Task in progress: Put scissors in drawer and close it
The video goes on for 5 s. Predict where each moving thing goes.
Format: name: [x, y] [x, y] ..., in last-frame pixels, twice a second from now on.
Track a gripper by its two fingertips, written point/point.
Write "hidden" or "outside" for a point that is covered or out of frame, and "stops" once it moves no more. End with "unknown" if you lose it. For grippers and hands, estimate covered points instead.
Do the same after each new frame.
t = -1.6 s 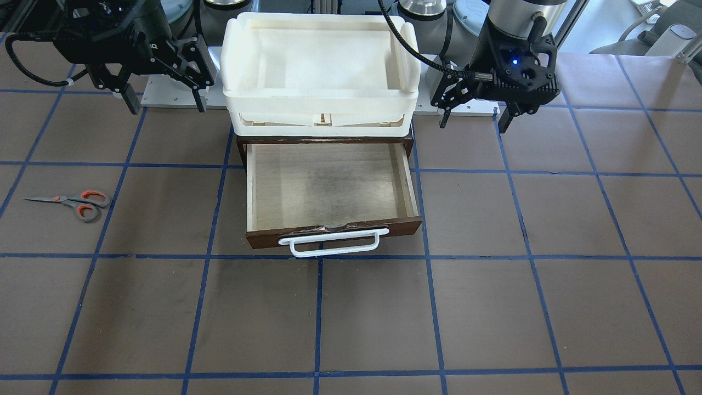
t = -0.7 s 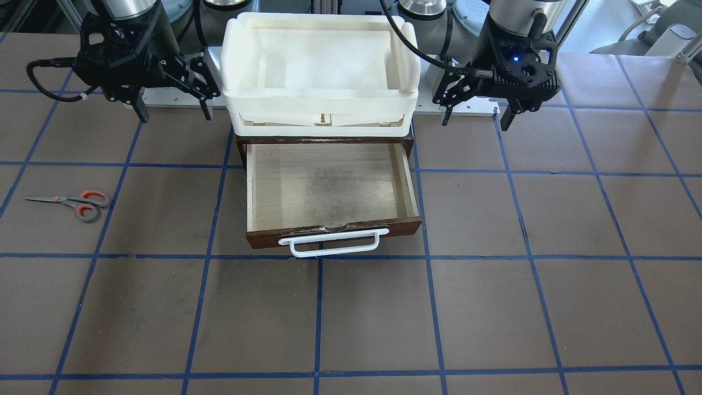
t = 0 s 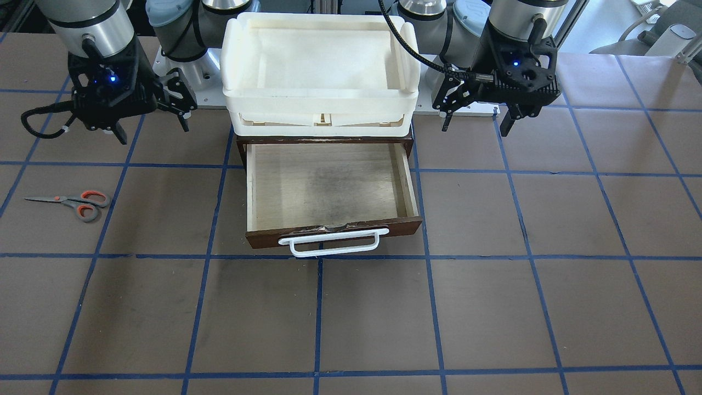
orange and grey scissors: [75, 204] [75, 204] [75, 204] [75, 204] [75, 204] [75, 204] [75, 205] [75, 205] [70, 206] [84, 200] [122, 187]
left gripper: [124, 144]/[186, 131] [93, 162]/[142, 141] [62, 180]/[97, 151] [41, 194]/[65, 160] [49, 199]/[70, 167] [54, 202]/[72, 175] [57, 204]/[71, 183] [59, 206]/[70, 192] [56, 208]/[64, 196] [69, 203]/[76, 192] [104, 191]/[111, 179]

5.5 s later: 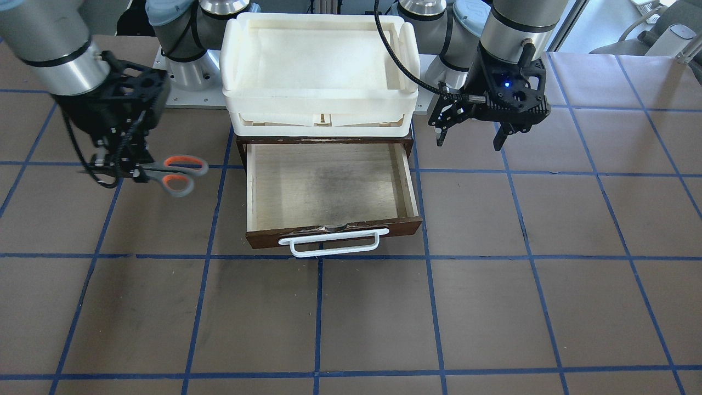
orange and grey scissors: [160, 173] [218, 179] [276, 185] [333, 191] [335, 198] stops
left gripper: [139, 179]/[146, 167] [203, 185]/[207, 173] [266, 190]/[269, 180] [330, 196]/[330, 186] [324, 191]/[325, 181] [285, 176]/[299, 162] [183, 145]/[235, 113] [164, 121]/[227, 102] [152, 104]/[223, 96] stops
right gripper: [439, 145]/[497, 150] [440, 145]/[498, 150] [441, 146]/[499, 150] [442, 146]/[500, 150] [442, 146]/[500, 150] [442, 146]/[500, 150] [442, 145]/[500, 149] [442, 150]/[501, 154] [432, 164]/[492, 168] [401, 198]/[464, 202] [369, 232]/[435, 236]

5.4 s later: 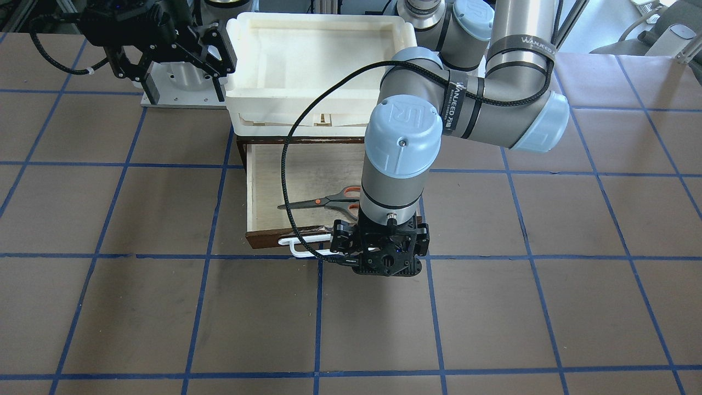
left gripper: [152, 104]/[222, 100] [152, 105]/[221, 101] [151, 105]/[220, 102] [147, 104]/[216, 101] [144, 103]/[212, 101] [143, 103]/[210, 101] [140, 101]/[207, 100] stops
right gripper: [347, 257]/[415, 260] [334, 259]/[402, 262] [322, 261]/[390, 264] [318, 259]/[385, 261] [314, 256]/[380, 259] [312, 253]/[379, 255] [312, 249]/[379, 251] [311, 245]/[378, 247] [311, 240]/[378, 242] stops

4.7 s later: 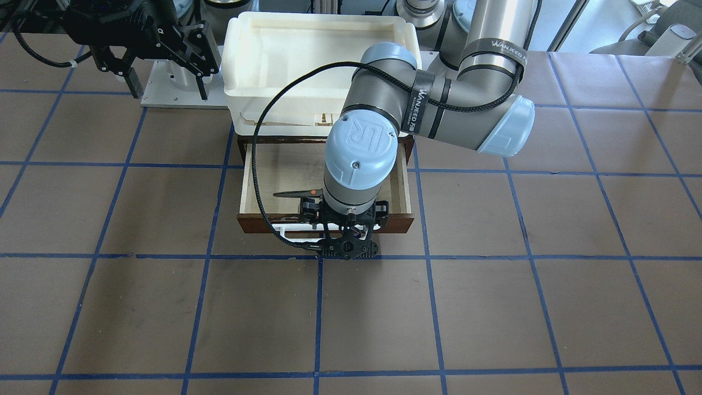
orange and grey scissors: [331, 194] [331, 193] [331, 192] [331, 191] [331, 189] [330, 186] [331, 180] [332, 174] hidden hidden hidden
wooden drawer with white handle: [326, 185] [326, 185] [326, 184] [326, 183] [325, 181] [325, 179] [325, 173] [326, 167] [325, 159] [324, 155] [324, 153]
right gripper: [310, 234]/[377, 236] [309, 243]/[376, 245] [307, 252]/[374, 254] [305, 261]/[373, 263] [307, 248]/[373, 250] [308, 234]/[374, 237] [308, 225]/[374, 227] [309, 215]/[375, 217] [315, 196]/[379, 198] [319, 186]/[381, 188] [321, 178]/[382, 181]

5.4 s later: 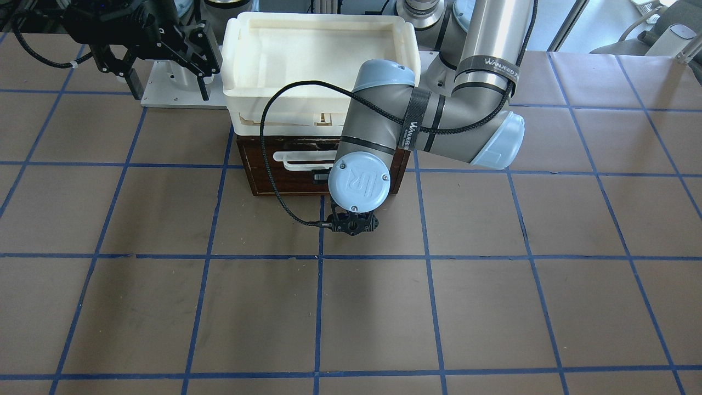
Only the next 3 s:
right gripper: [322, 173]/[383, 176] [340, 185]/[402, 188] [358, 197]/[421, 200] [376, 208]/[441, 211] [432, 167]/[497, 167] [440, 155]/[504, 157] [441, 148]/[506, 153]

